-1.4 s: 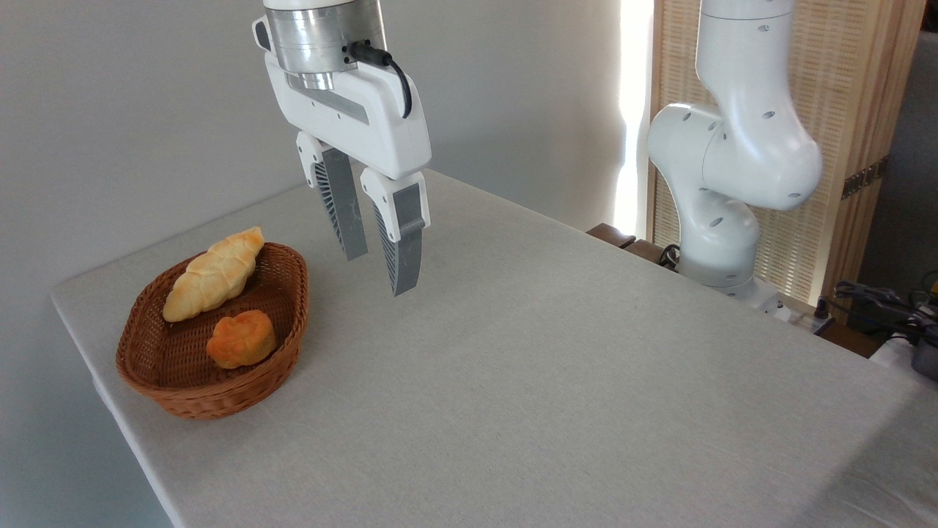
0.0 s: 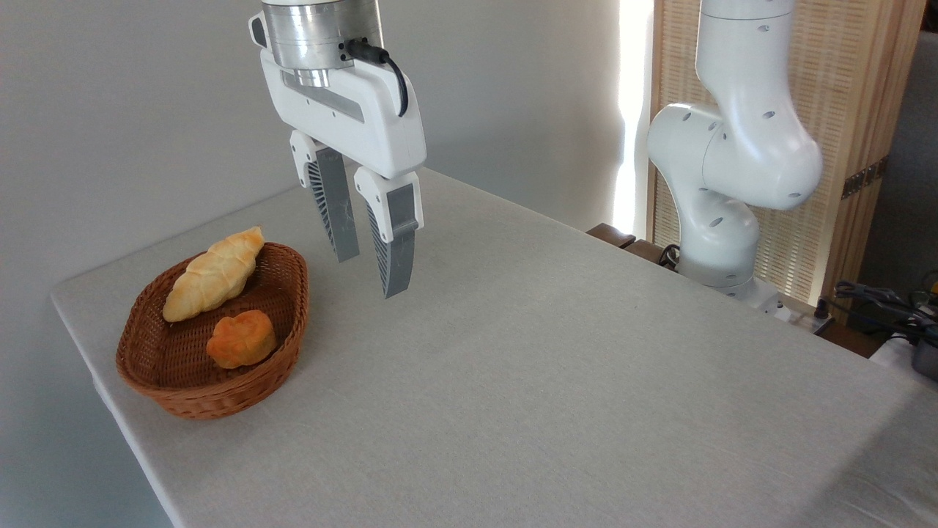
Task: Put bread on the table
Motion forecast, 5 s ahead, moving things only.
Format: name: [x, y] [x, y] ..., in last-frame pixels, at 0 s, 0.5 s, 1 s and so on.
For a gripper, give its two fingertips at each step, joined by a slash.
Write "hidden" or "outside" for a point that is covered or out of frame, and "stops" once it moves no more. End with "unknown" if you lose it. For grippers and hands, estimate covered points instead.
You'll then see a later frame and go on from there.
orange muffin-shaped bread: [240, 339] [240, 339] [240, 339] [240, 339] [240, 337] [238, 338] [236, 339] [257, 302] [347, 346] [380, 370] [393, 380]
robot gripper: [347, 258]/[396, 295] [283, 257]/[312, 292] [225, 280]/[234, 318] [242, 308]/[246, 348] [242, 317]/[245, 348] [240, 321]/[241, 344] [238, 326]/[238, 340] [257, 291]/[260, 302] [347, 333]/[343, 346] [348, 318]/[351, 347] [328, 282]/[344, 327]

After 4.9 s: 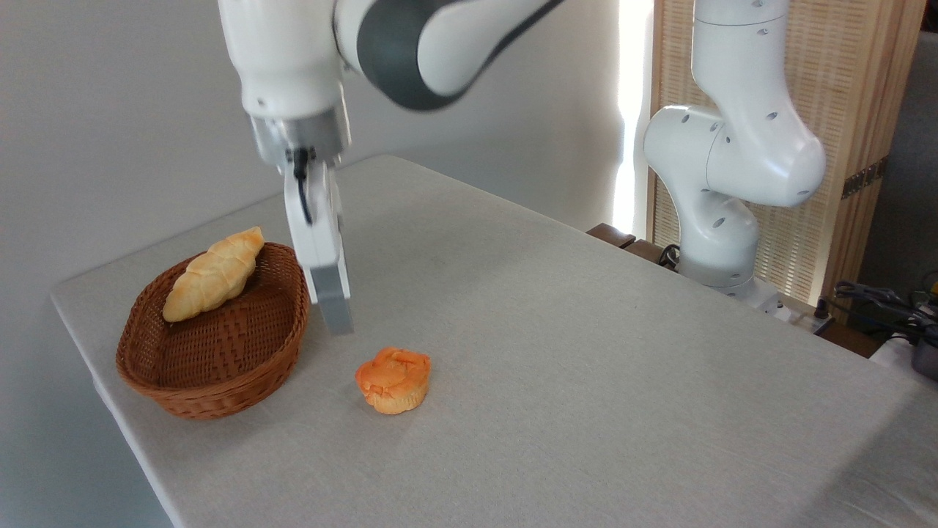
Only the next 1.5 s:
robot gripper: [328, 289]/[340, 334] [327, 255]/[361, 296] [327, 226]/[376, 264] [325, 221]/[369, 260]

